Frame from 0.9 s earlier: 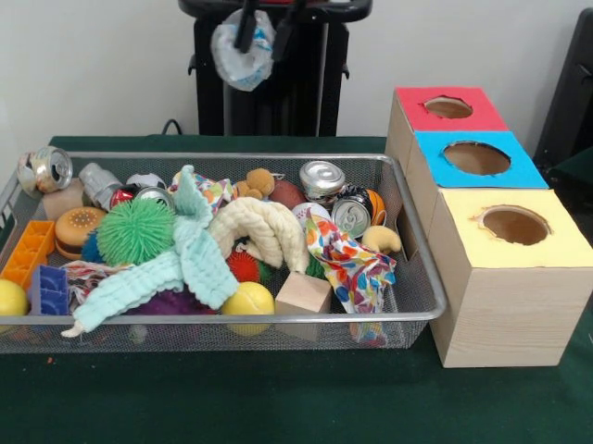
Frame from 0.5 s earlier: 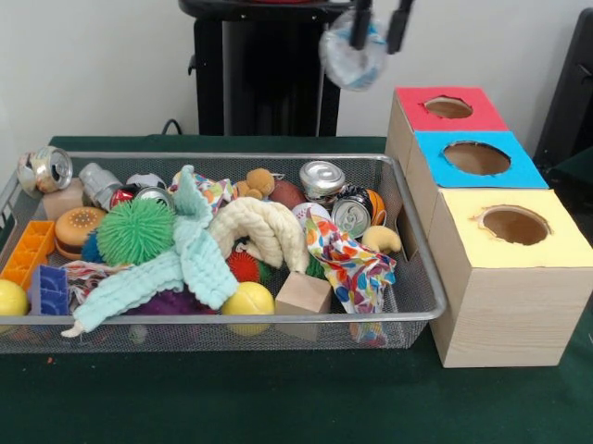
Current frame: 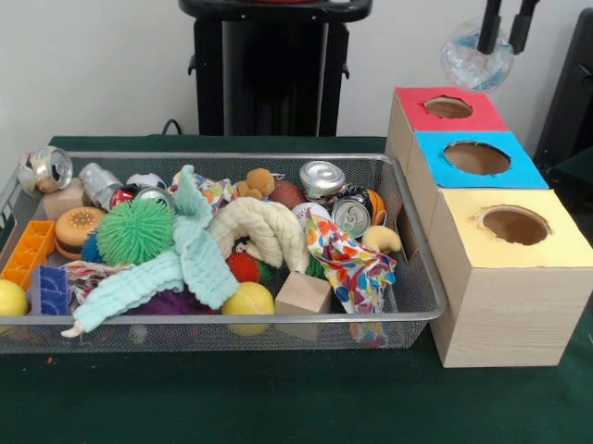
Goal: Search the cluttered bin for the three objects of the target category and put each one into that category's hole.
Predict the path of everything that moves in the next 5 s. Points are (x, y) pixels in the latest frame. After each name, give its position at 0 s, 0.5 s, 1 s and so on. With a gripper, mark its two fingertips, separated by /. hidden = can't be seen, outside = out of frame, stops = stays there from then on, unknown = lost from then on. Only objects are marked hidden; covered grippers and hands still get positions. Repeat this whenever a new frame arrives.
crushed clear plastic bottle: (476, 56) (489, 61) (475, 75) (459, 99) (459, 105) (466, 101) (465, 104) (477, 134) (472, 169) (461, 178) (461, 178)
gripper: (503, 53)/(491, 54) (514, 60)/(502, 61) (494, 78)/(484, 78) (478, 100)/(468, 100) (482, 113)/(472, 113) (484, 108)/(476, 108) (490, 111)/(480, 111) (491, 123)/(460, 121) (491, 130)/(459, 129) (496, 131)/(464, 130) (477, 82)/(441, 79)

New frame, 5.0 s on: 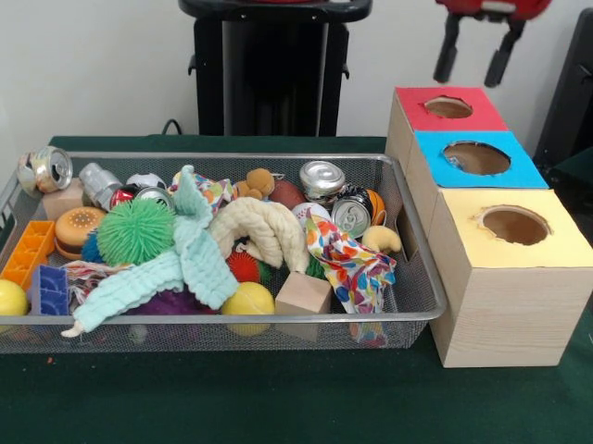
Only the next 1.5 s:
gripper: (477, 82)/(441, 79) (348, 9)/(300, 2) (206, 76)/(156, 65) (214, 113)/(163, 103)

